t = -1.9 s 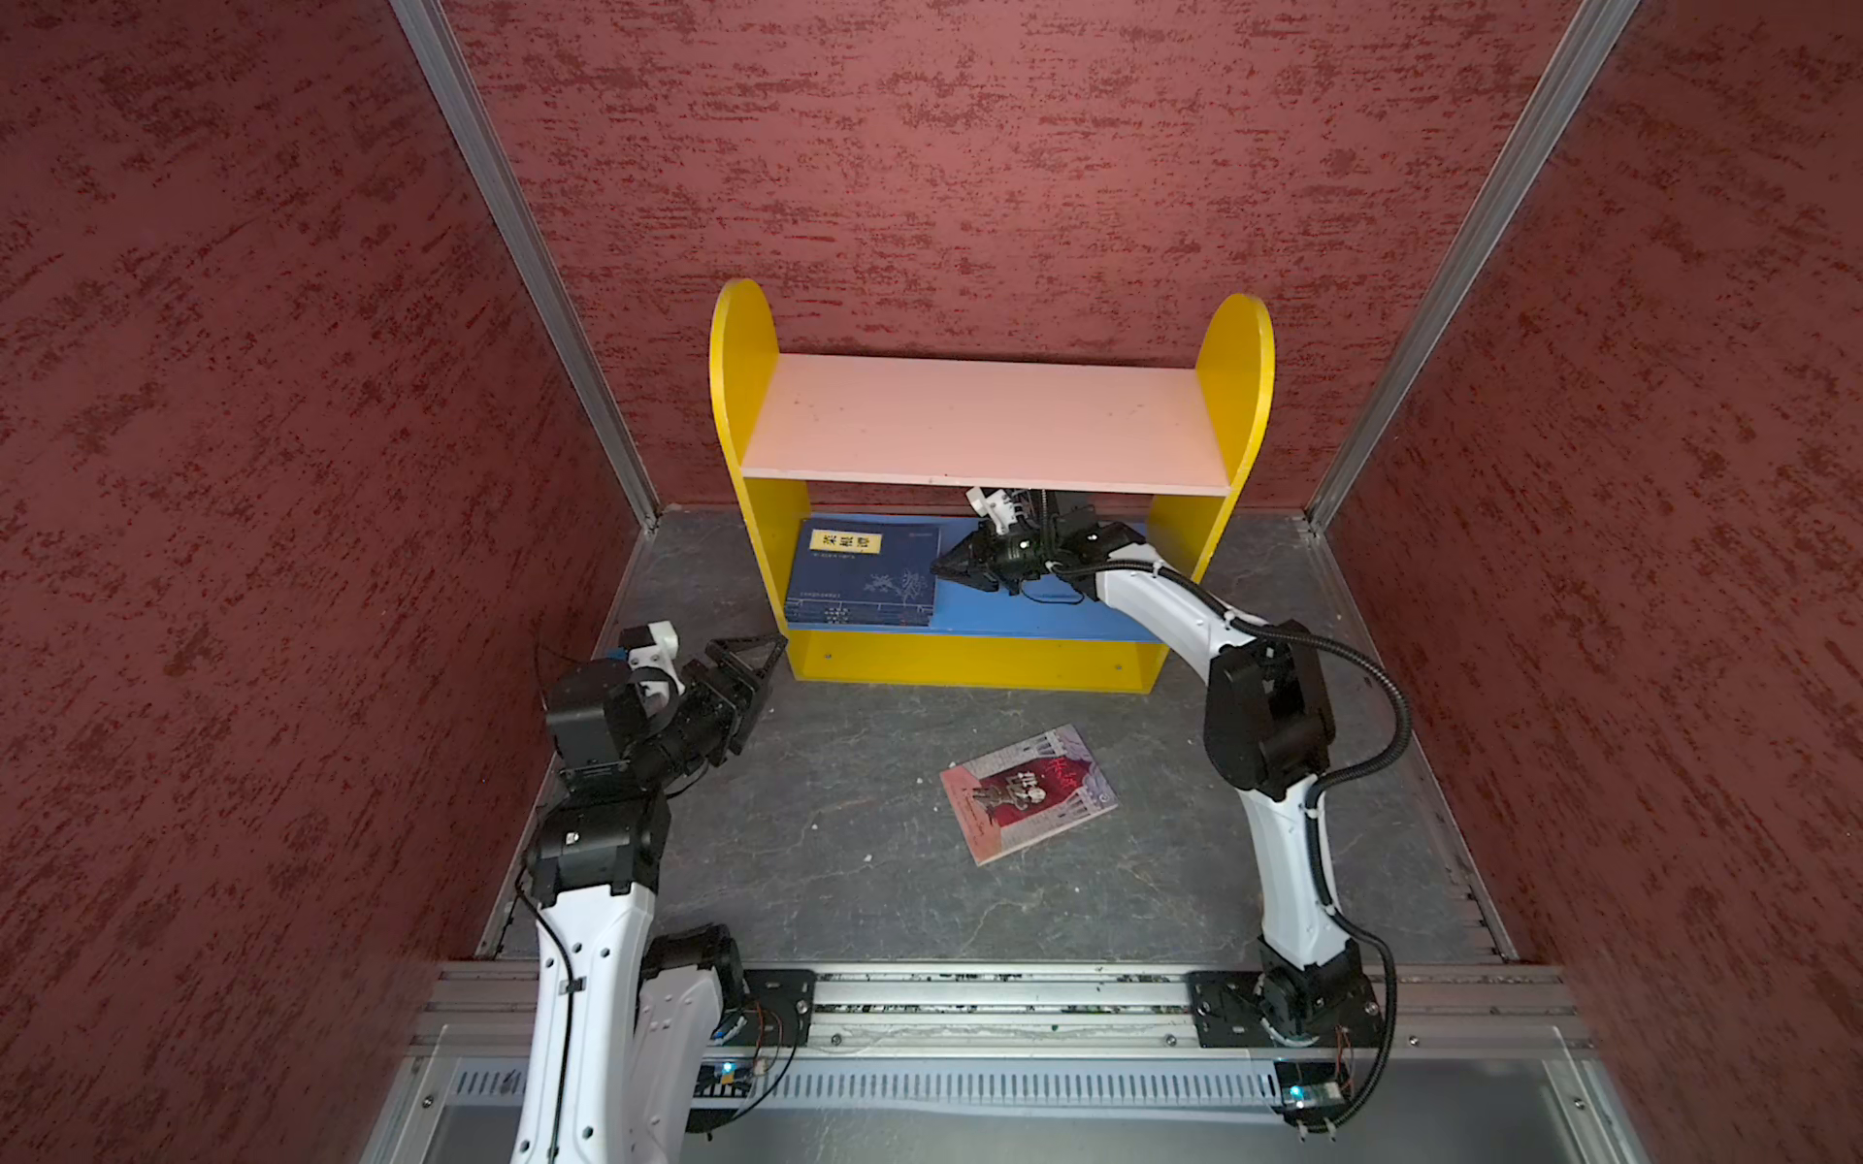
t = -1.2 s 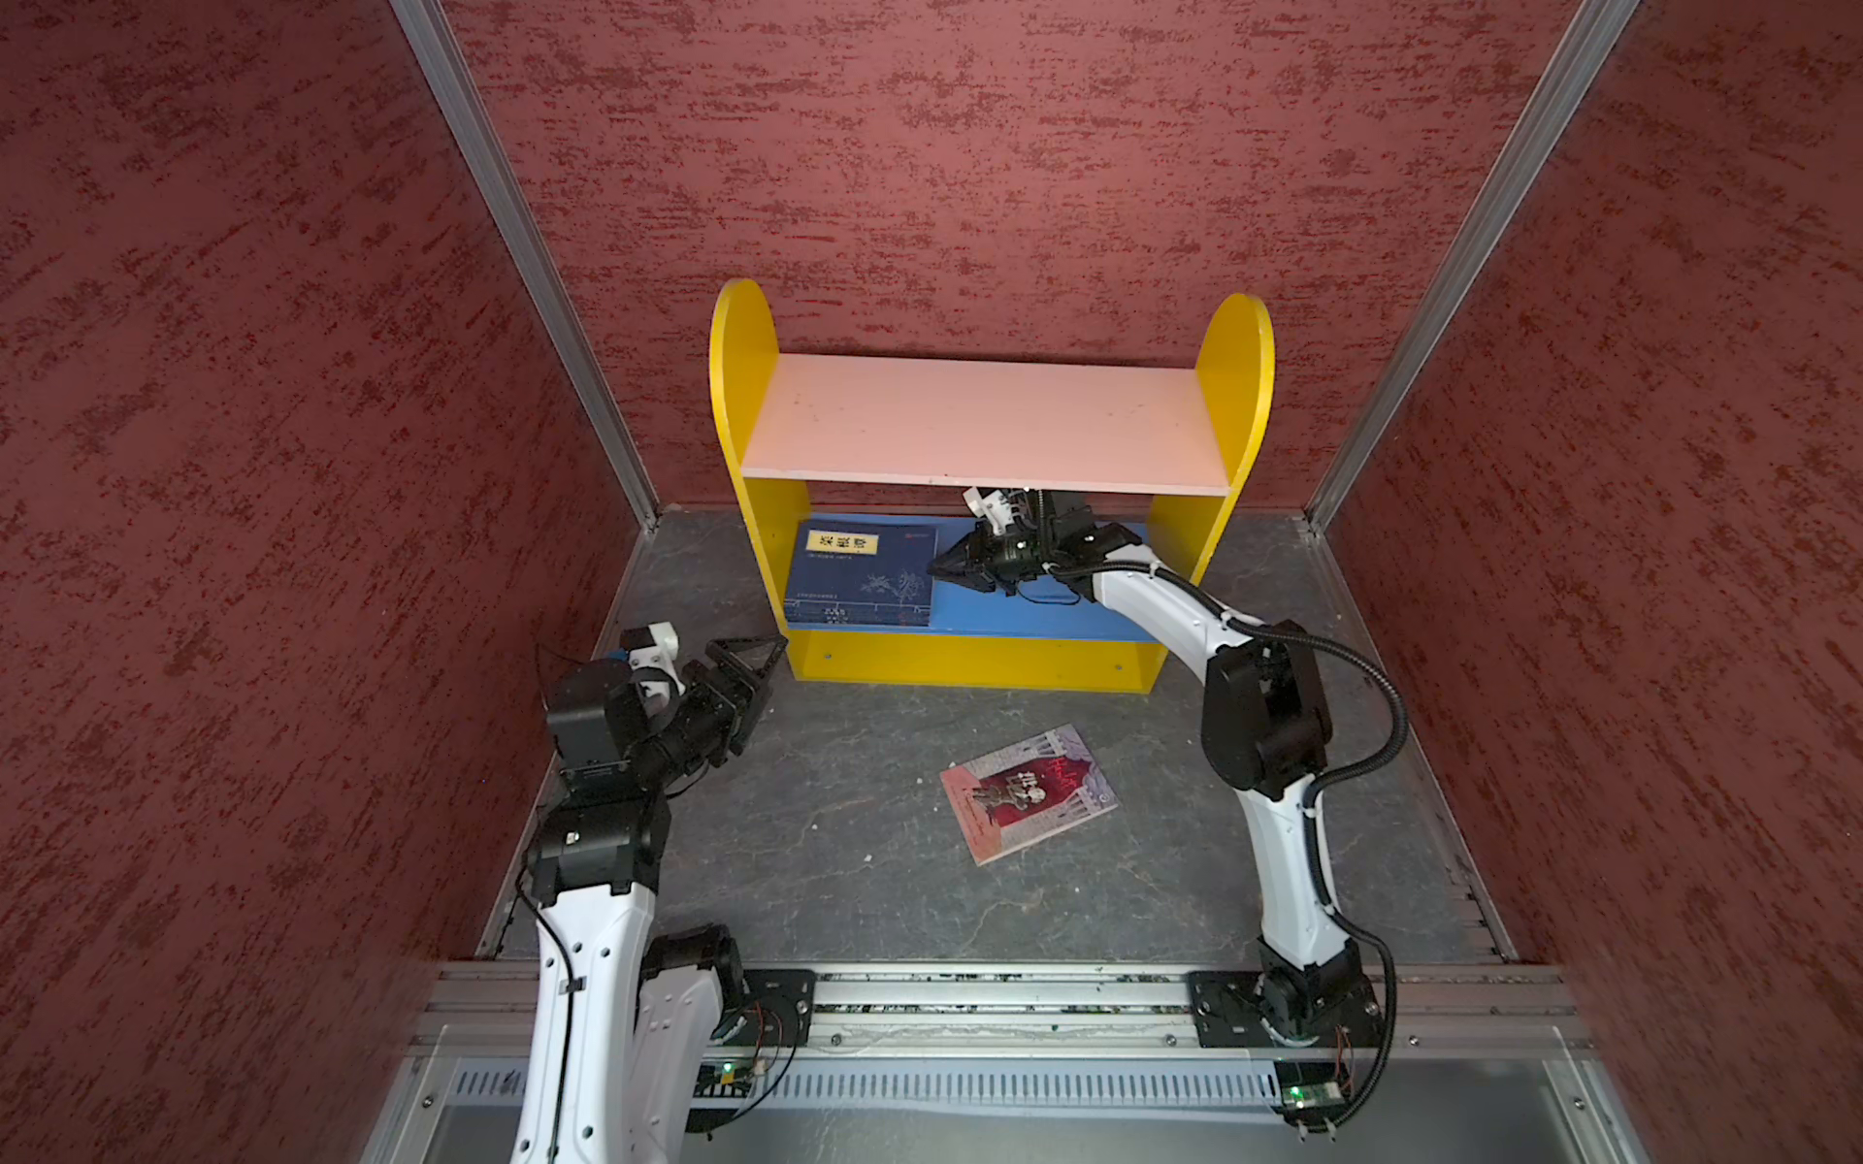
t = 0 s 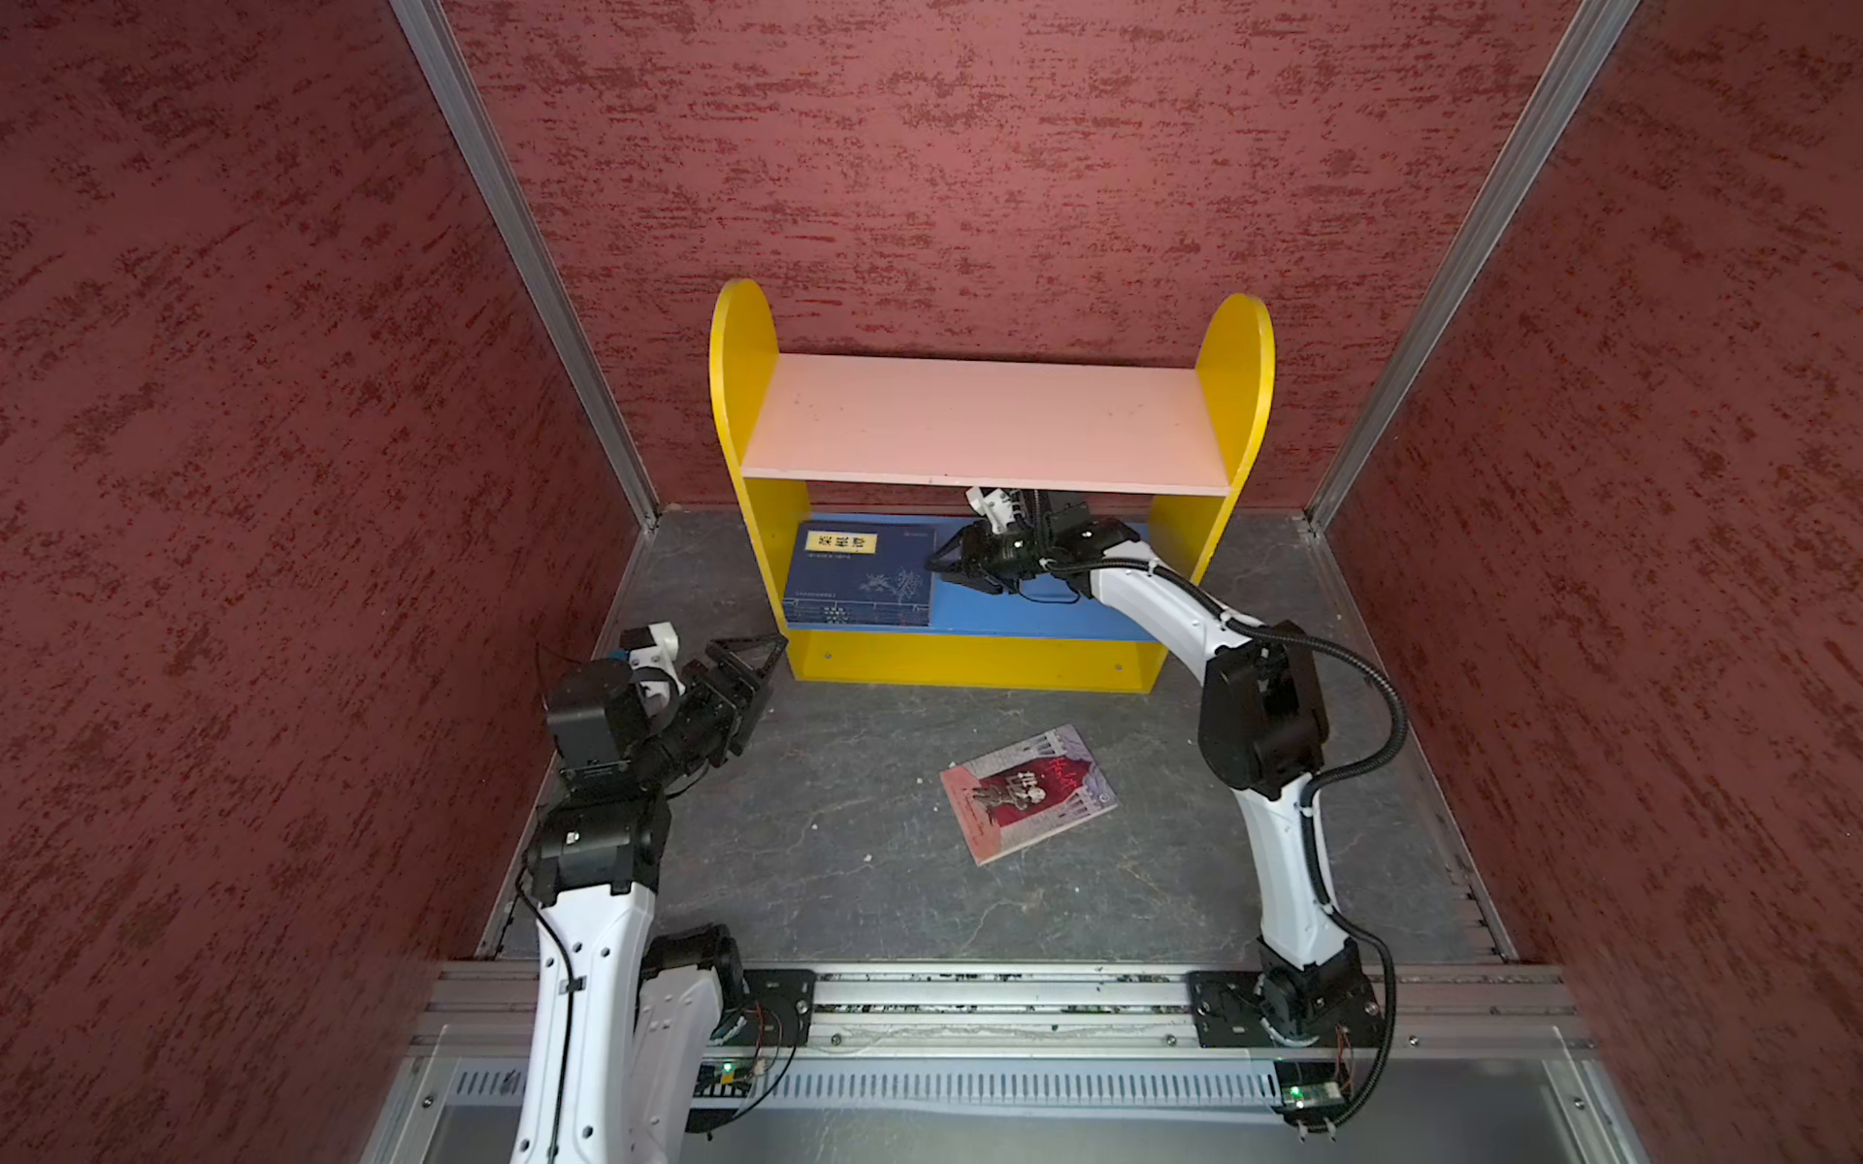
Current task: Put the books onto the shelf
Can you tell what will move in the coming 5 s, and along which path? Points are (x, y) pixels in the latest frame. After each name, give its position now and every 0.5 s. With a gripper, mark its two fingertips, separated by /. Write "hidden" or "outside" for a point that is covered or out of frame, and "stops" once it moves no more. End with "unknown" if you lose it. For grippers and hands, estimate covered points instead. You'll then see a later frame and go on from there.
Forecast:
pink illustrated book: (1028, 794) (1028, 794) (1028, 794) (1028, 794) (1028, 794) (1028, 794) (1028, 794) (1019, 791) (985, 789) (941, 794) (944, 794)
robot's left gripper: (769, 685)/(783, 640) (768, 687)/(785, 641) (766, 694)/(789, 652) (773, 702)/(805, 673) (807, 715)/(842, 709) (860, 731)/(903, 749) (856, 774)/(910, 758) (869, 768)/(920, 752) (841, 776)/(892, 754) (847, 787)/(897, 764) (866, 785)/(917, 767)
robot's right gripper: (929, 562)/(944, 571) (951, 564)/(965, 574) (986, 601)/(998, 612) (1018, 637)/(1028, 647) (1053, 716)/(1068, 727) (1102, 798)/(1124, 818) (1114, 824)/(1137, 849) (1097, 806)/(1123, 830) (1040, 751)/(1064, 763) (1011, 759)/(1036, 770) (1022, 767)/(1045, 783)

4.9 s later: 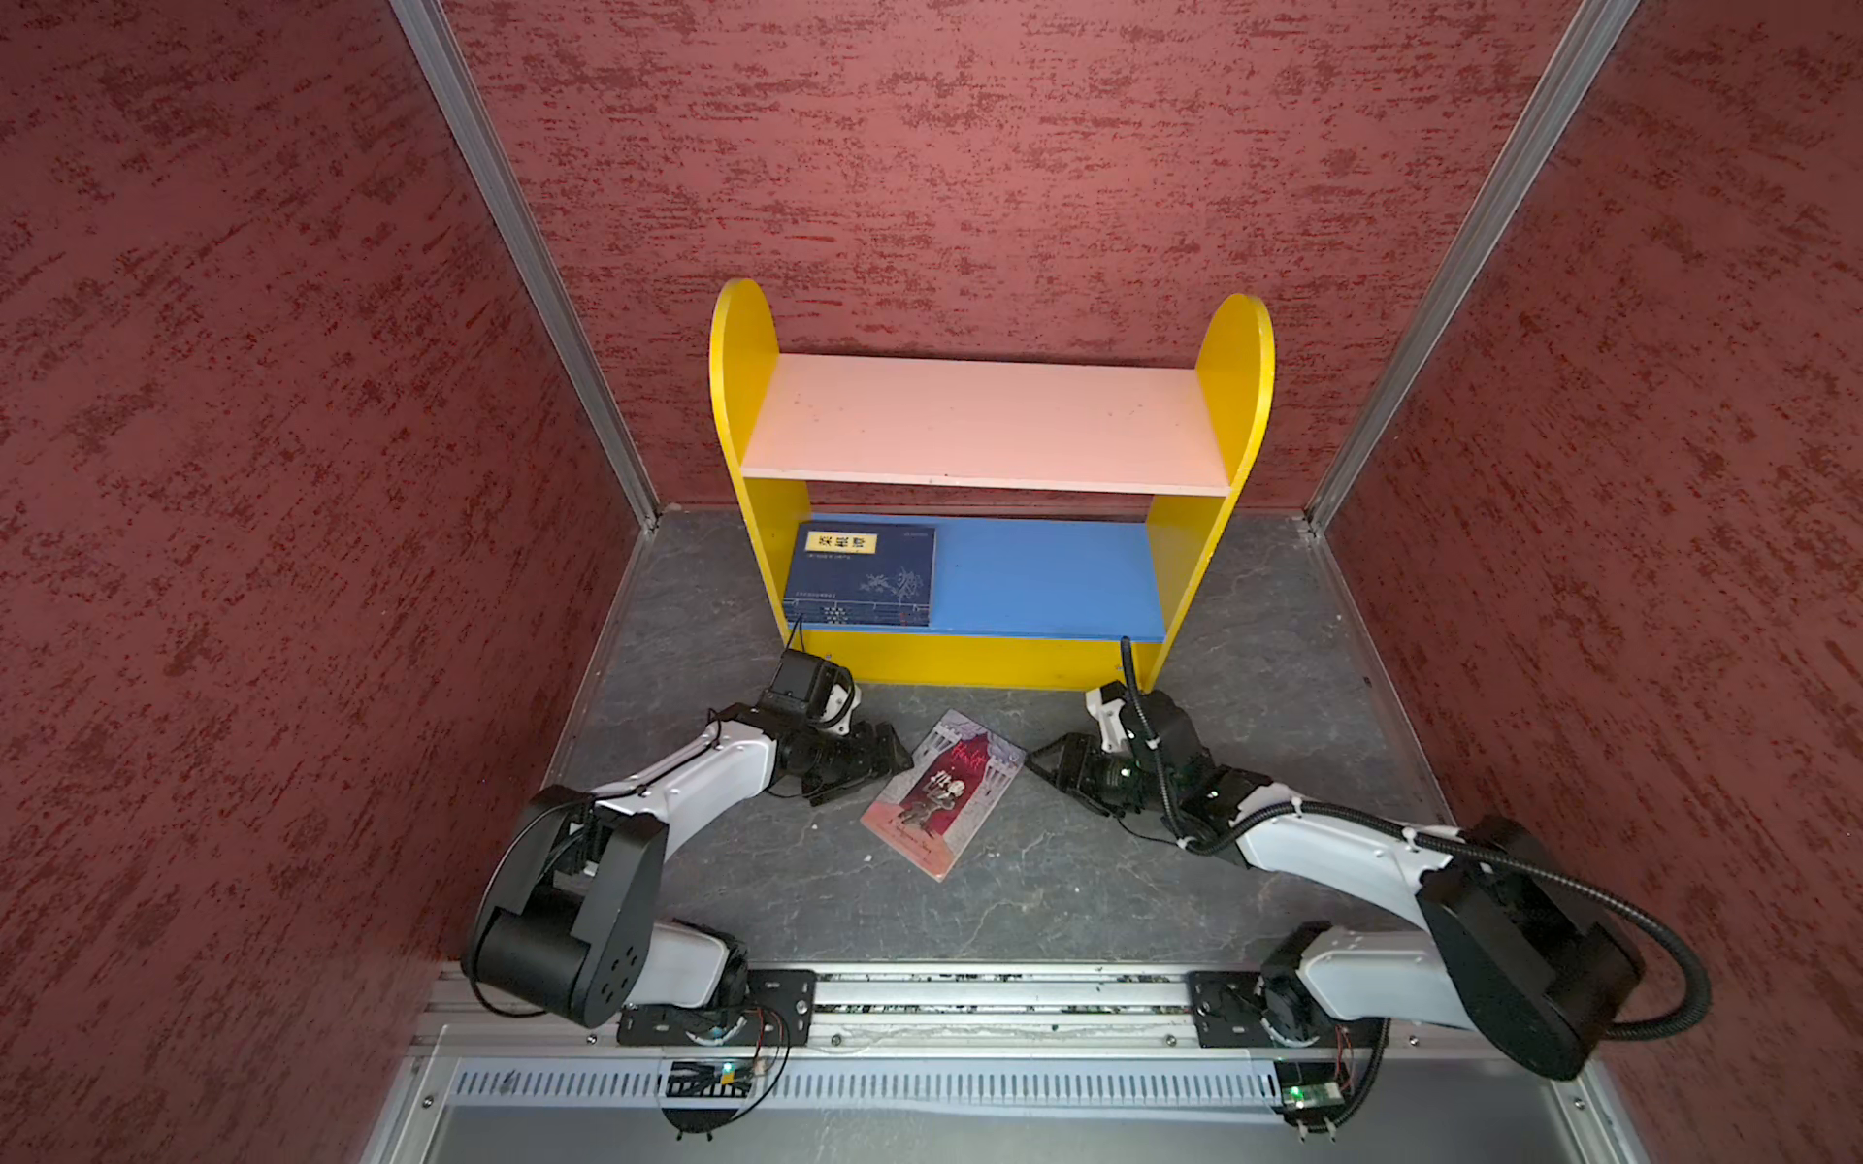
pink illustrated book: (943, 794) (946, 794) (967, 800) (967, 800) (955, 800) (958, 797) (961, 792) (964, 786) (978, 783) (978, 771) (952, 658)
robot's left gripper: (862, 783)/(911, 764) (881, 791)/(930, 775) (893, 802)/(941, 788) (897, 800)/(941, 782) (916, 801)/(958, 781) (922, 796)/(939, 788) (927, 796)/(929, 794) (931, 776)/(933, 775) (939, 775)/(942, 775) (932, 769)/(934, 769) (922, 721)/(923, 722)
robot's right gripper: (1025, 763)/(1047, 778) (1015, 792)/(1039, 808) (1011, 794)/(1037, 809) (991, 785)/(1017, 799) (977, 784)/(1002, 798) (975, 783)/(1000, 797) (996, 783)/(1022, 797) (1029, 757)/(1056, 772) (1047, 747)/(1074, 762) (1068, 735)/(1092, 752) (1070, 715)/(1090, 732)

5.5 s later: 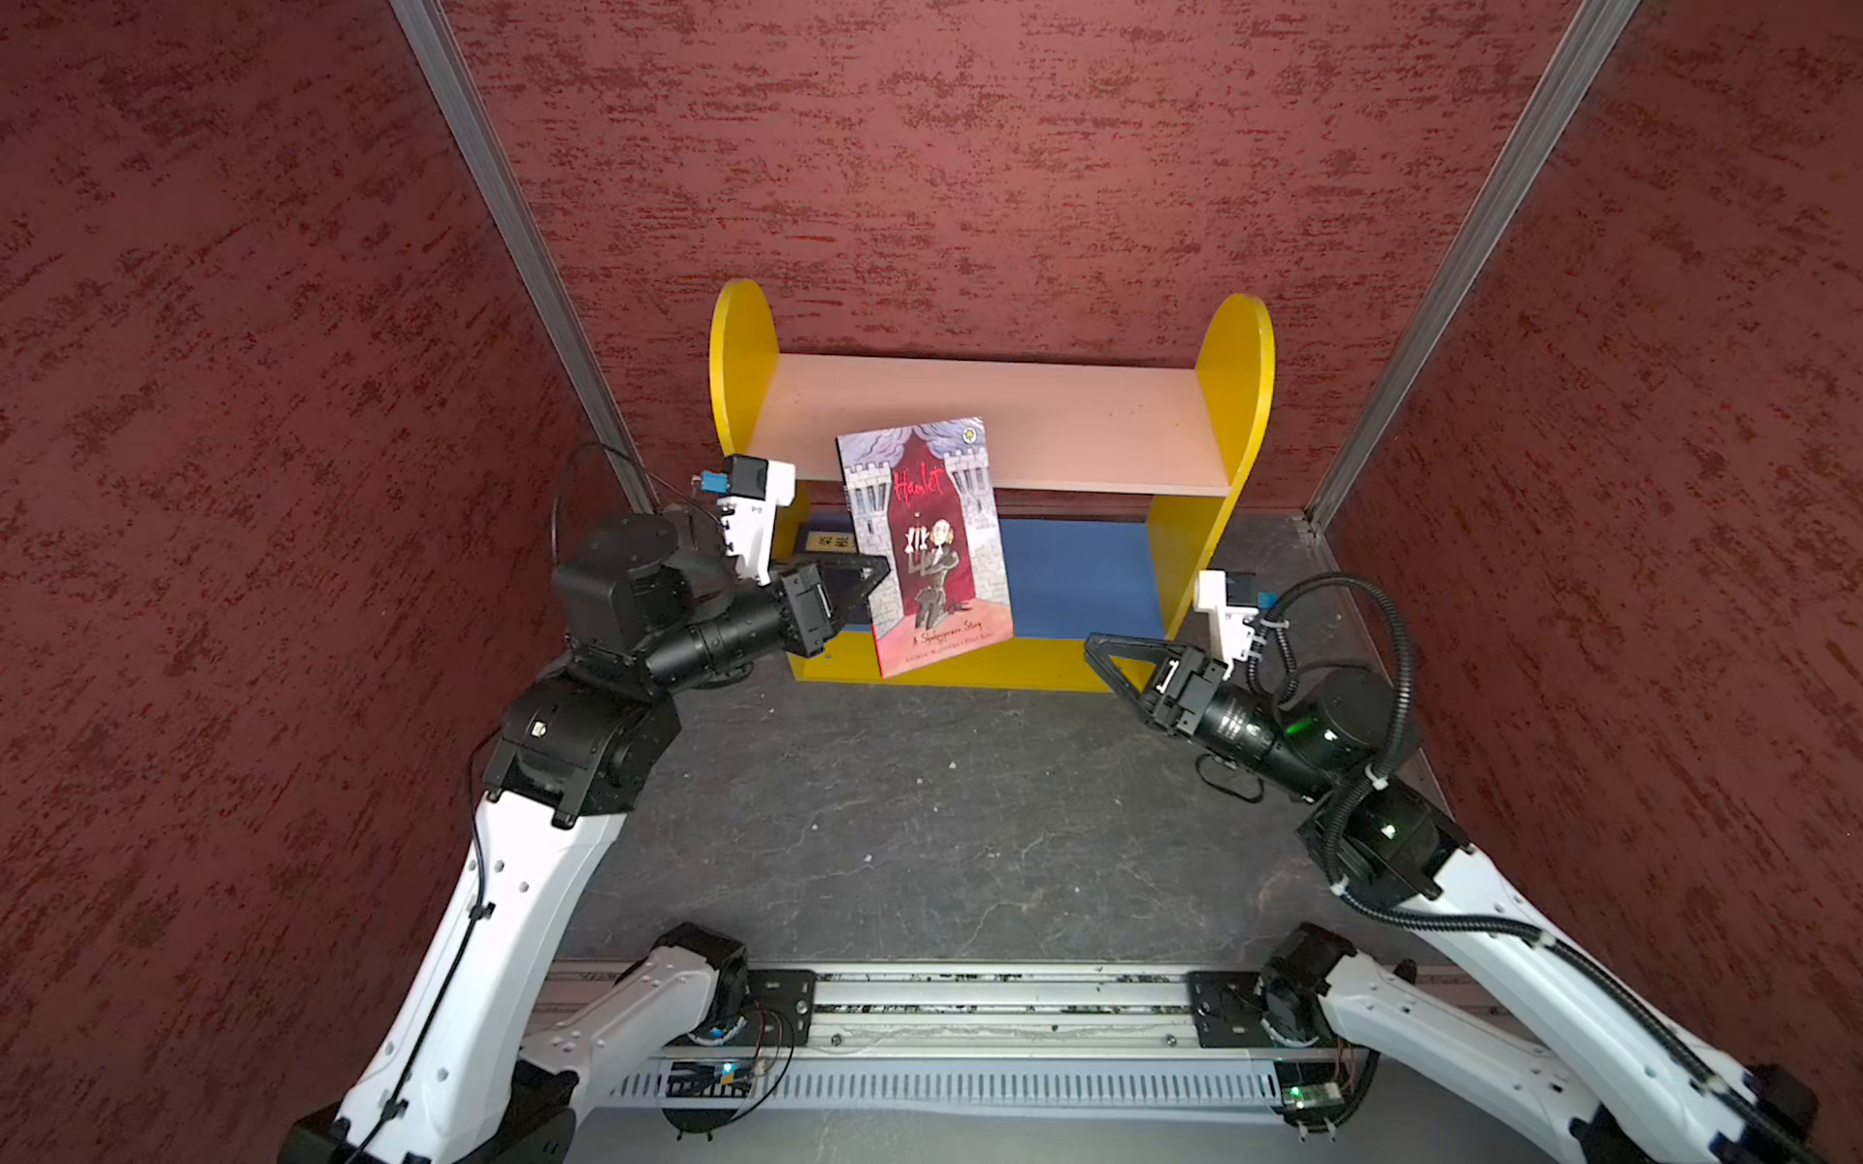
pink illustrated book: (926, 544) (870, 466) (873, 471) (880, 480) (889, 494) (910, 518) (938, 574) (931, 608) (912, 605) (890, 564) (874, 528)
robot's left gripper: (882, 564)/(884, 564) (834, 494)/(836, 493) (836, 496)/(837, 494) (840, 509)/(841, 506) (843, 531)/(844, 528) (798, 563)/(822, 545) (793, 581)/(807, 566) (814, 592)/(817, 588) (827, 595)/(827, 595) (802, 562)/(803, 561) (794, 549)/(794, 547)
robot's right gripper: (1082, 644)/(1082, 653) (980, 605)/(975, 610) (937, 561)/(929, 568) (910, 537)/(905, 545) (918, 543)/(918, 544) (946, 559)/(946, 560) (993, 608)/(993, 607) (987, 642)/(987, 642) (975, 632)/(974, 632) (972, 602)/(968, 604) (955, 576)/(955, 577)

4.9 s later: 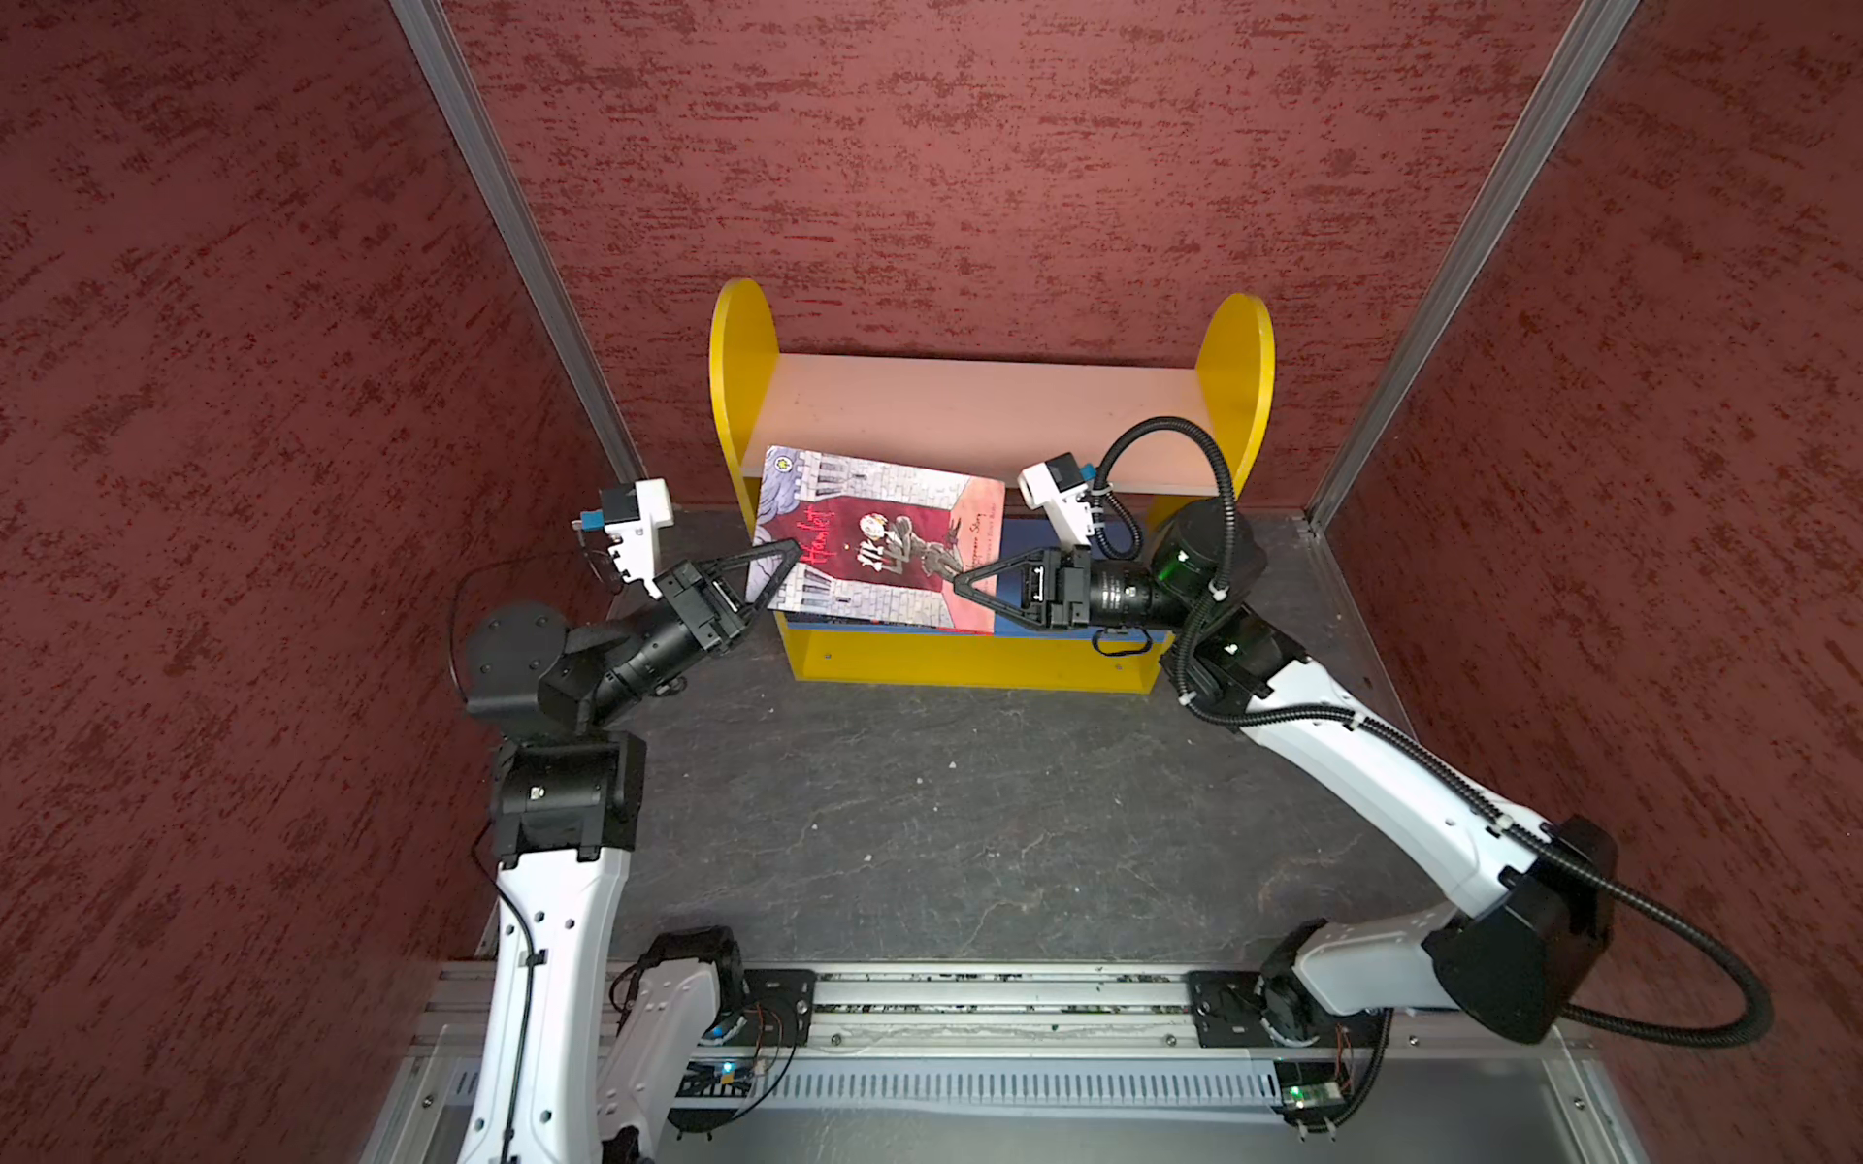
pink illustrated book: (876, 538) (867, 486) (865, 434) (862, 409) (867, 410) (873, 413) (870, 416) (873, 418) (876, 419) (888, 425) (902, 431)
robot's left gripper: (795, 547)/(795, 547) (746, 555)/(770, 535) (734, 579)/(762, 559) (744, 581)/(771, 560) (752, 576)/(775, 551) (753, 574)/(775, 547) (755, 571)/(773, 542) (777, 551)/(789, 515) (819, 504)/(829, 460) (855, 490)/(867, 440) (857, 481)/(867, 429)
robot's right gripper: (957, 579)/(956, 581) (953, 524)/(953, 525) (943, 463)/(944, 464) (929, 430)/(929, 430) (936, 434)/(936, 434) (941, 434)/(942, 435) (938, 431)/(940, 436) (939, 428)/(942, 435) (939, 422)/(945, 436) (939, 417)/(949, 440) (949, 426)/(962, 451)

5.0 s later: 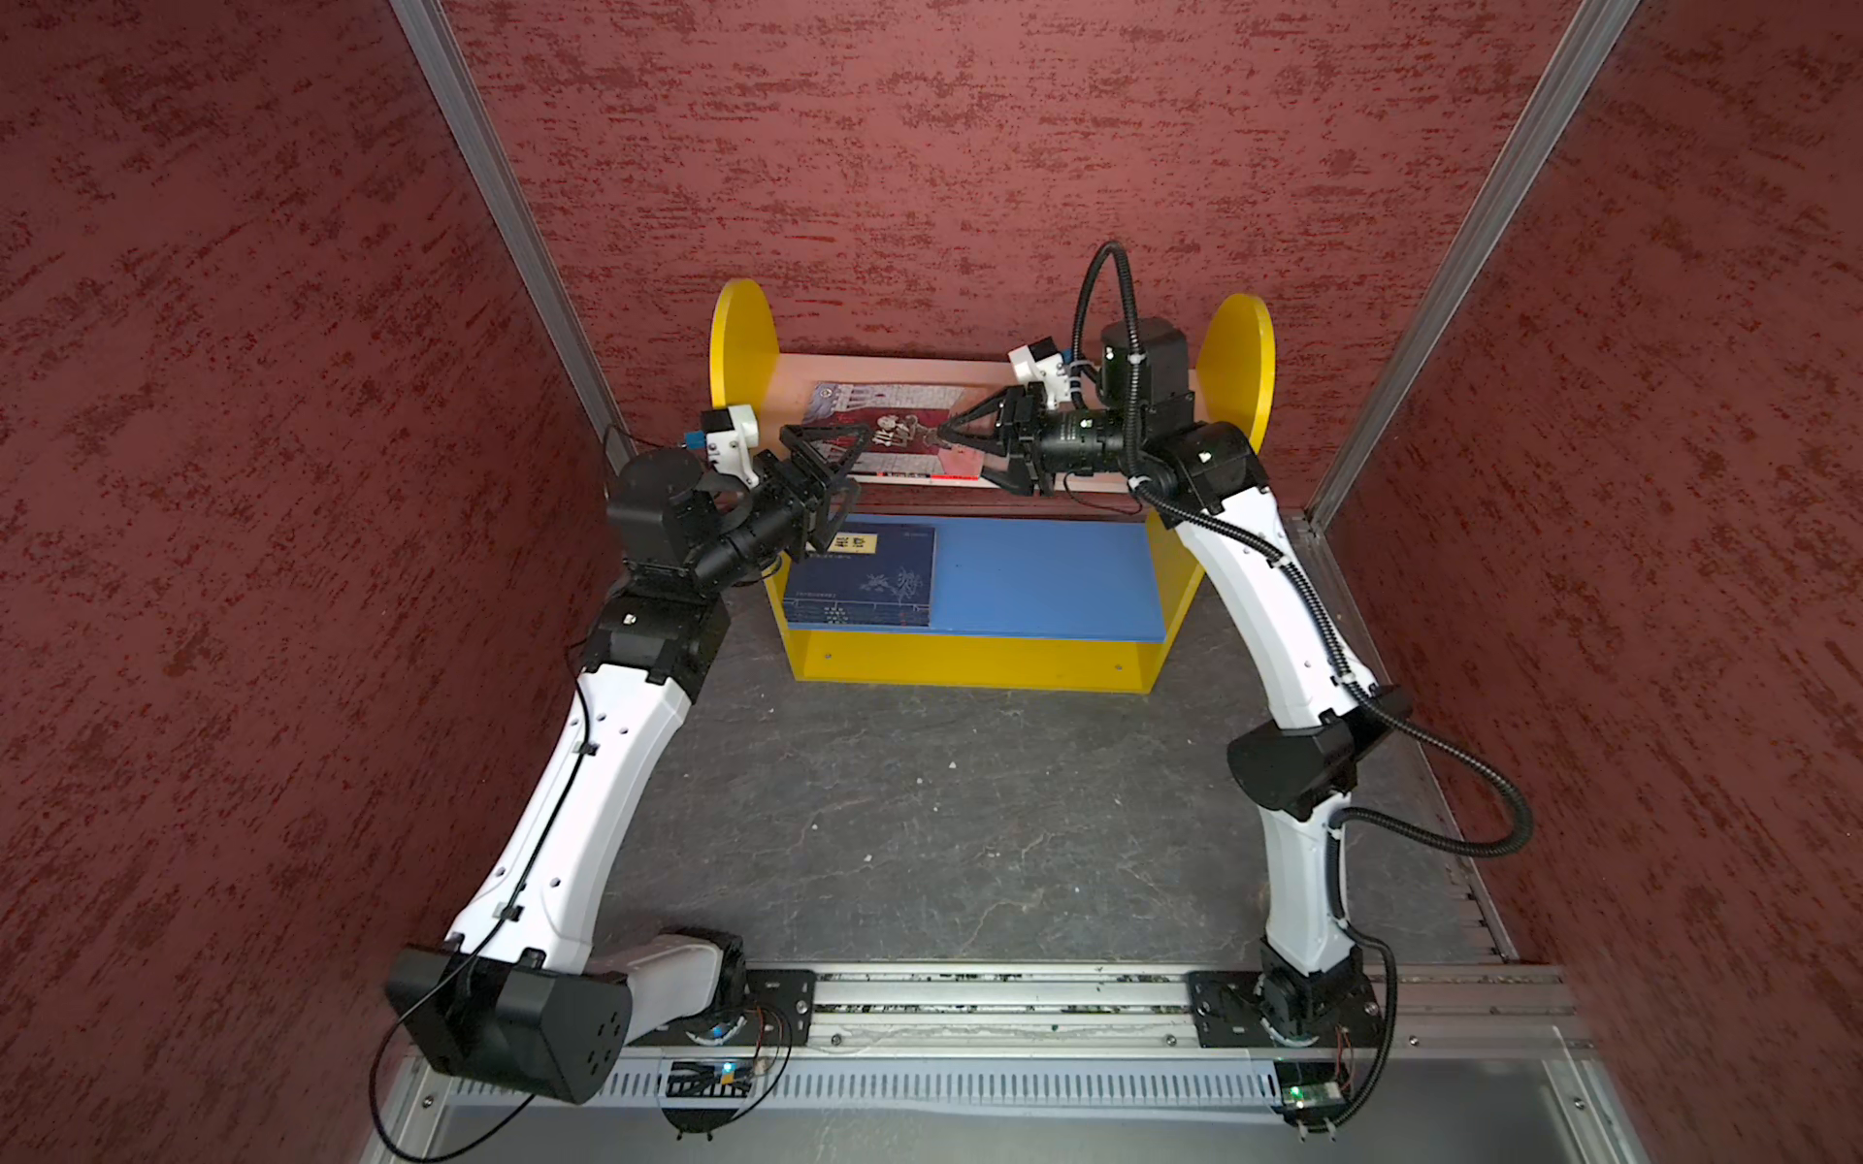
pink illustrated book: (902, 431) (899, 432) (896, 433) (893, 434) (888, 435) (885, 438) (883, 443) (877, 448) (852, 446) stops
robot's left gripper: (857, 481)/(867, 429) (856, 472)/(862, 425) (867, 476)/(873, 435) (869, 471)/(873, 443) (868, 471)/(871, 443) (857, 498)/(860, 463) (850, 492)/(852, 463) (844, 477)/(844, 471) (823, 471)/(822, 466) stops
robot's right gripper: (949, 426)/(962, 451) (950, 434)/(964, 460) (955, 447)/(963, 462) (952, 457)/(954, 462) (946, 461)/(949, 466) (946, 464)/(948, 469) (947, 469)/(949, 473) (944, 466)/(947, 476) (945, 463)/(955, 489) (940, 489)/(950, 517) (941, 481)/(949, 507)

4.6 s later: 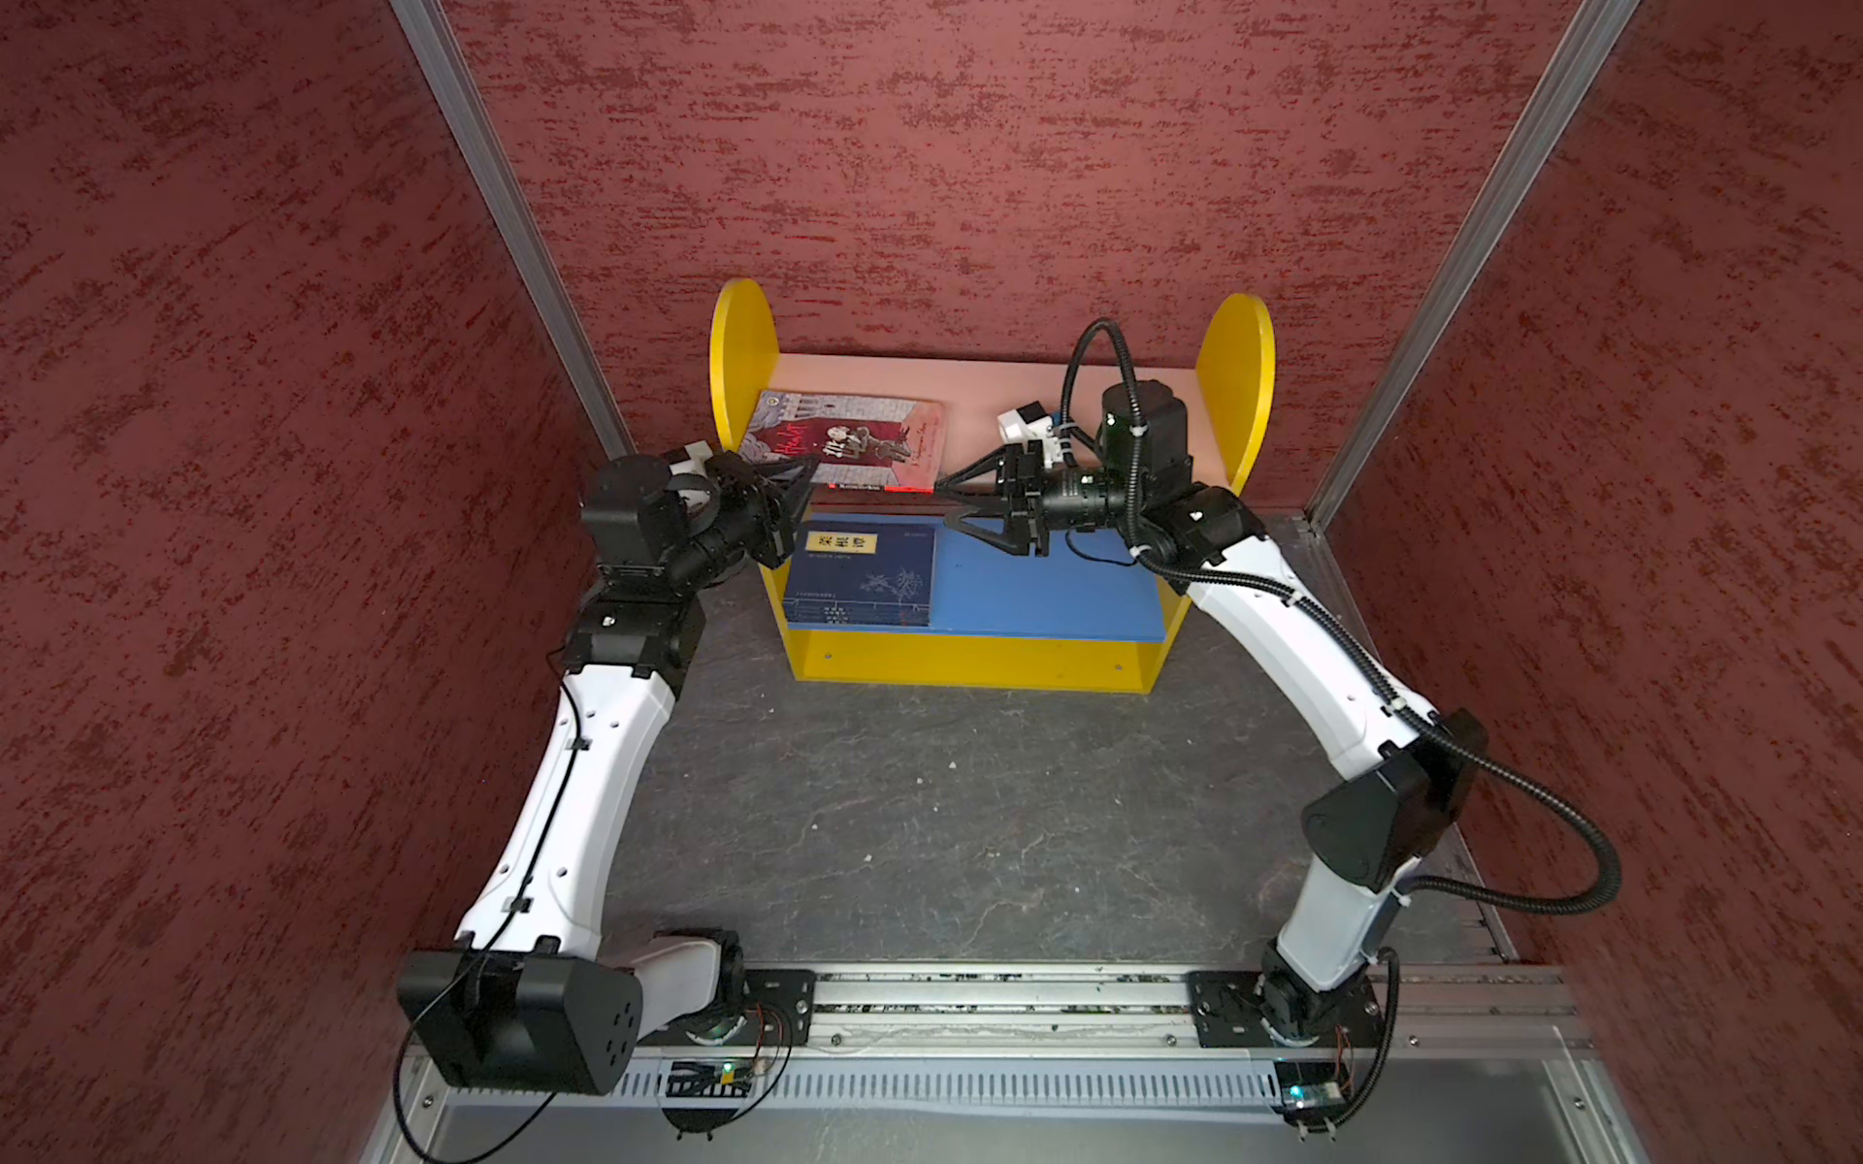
robot's left gripper: (816, 464)/(815, 460) (817, 466)/(817, 462) (817, 465)/(816, 461) (817, 464)/(816, 458) (817, 465)/(816, 457) (817, 465)/(815, 449) (817, 467)/(809, 421) (818, 494)/(812, 436) (811, 518)/(812, 458) (760, 503)/(785, 471) (765, 508)/(794, 487)
robot's right gripper: (938, 488)/(947, 516) (939, 477)/(946, 502) (916, 475)/(924, 493) (933, 478)/(945, 497) (931, 484)/(943, 501) (926, 485)/(933, 495) (922, 482)/(924, 485) (919, 472)/(920, 474) (919, 464)/(920, 466) stops

